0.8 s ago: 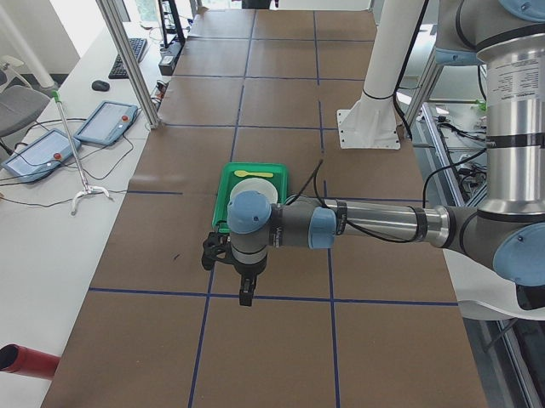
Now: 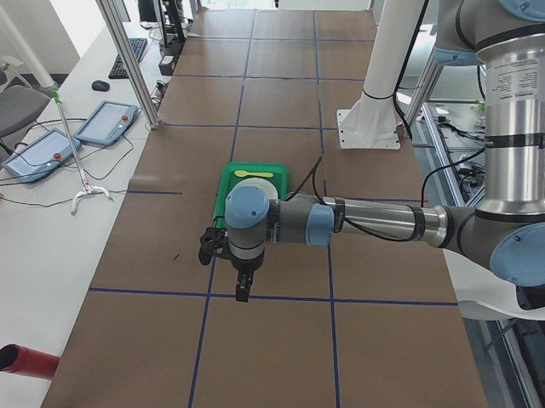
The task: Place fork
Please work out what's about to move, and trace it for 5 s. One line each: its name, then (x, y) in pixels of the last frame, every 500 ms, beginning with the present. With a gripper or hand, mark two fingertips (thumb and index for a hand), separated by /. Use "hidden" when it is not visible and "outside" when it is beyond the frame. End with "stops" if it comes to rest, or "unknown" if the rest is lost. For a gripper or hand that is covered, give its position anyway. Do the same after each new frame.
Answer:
black robot gripper: (242, 302)/(244, 295) (239, 263)/(241, 256) (236, 224)/(238, 218) (243, 210)/(244, 205) (248, 210)/(249, 204) (250, 211)/(251, 204) (252, 211)/(253, 205) (253, 212)/(254, 205) (255, 209)/(255, 204) (257, 207)/(257, 202) (253, 207)/(253, 202)
human hand on the left: outside outside (69, 50)/(66, 56) (103, 80)/(101, 88) stops
human hand on the right: outside outside (90, 31)/(95, 37) (95, 48)/(105, 52) (95, 48)/(105, 51) (98, 46)/(107, 49) (103, 43)/(109, 47) (124, 43)/(132, 45) (130, 44)/(138, 46) (130, 45)/(137, 48) (125, 45)/(131, 46)

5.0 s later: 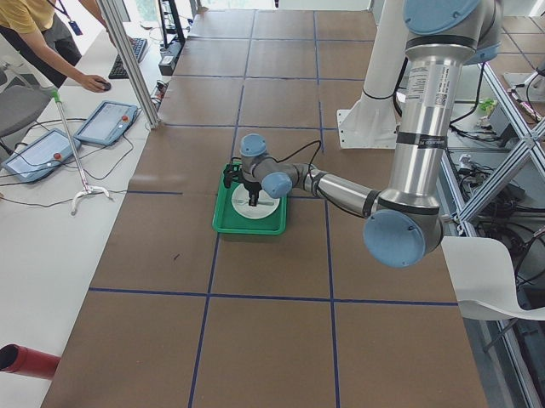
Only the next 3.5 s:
pale plastic fork: (254, 201) (250, 211) (246, 220) (244, 224) stops
black robot gripper: (253, 206)/(253, 201) (249, 215)/(250, 210) (246, 223)/(247, 219) (244, 228)/(245, 223) (244, 228)/(245, 224) (244, 229)/(245, 223) (229, 247)/(231, 240) (215, 263)/(217, 257)
human hand on the left: (106, 82)/(105, 88) (106, 82)/(105, 88) (106, 82)/(105, 88) (106, 82)/(105, 88) (105, 81)/(103, 87) (96, 49)/(99, 56) outside outside
human hand on the right: (125, 44)/(132, 46) (119, 48)/(126, 52) (112, 53)/(119, 57) (110, 56)/(117, 60) (87, 51)/(93, 55) (81, 33)/(87, 38) outside outside

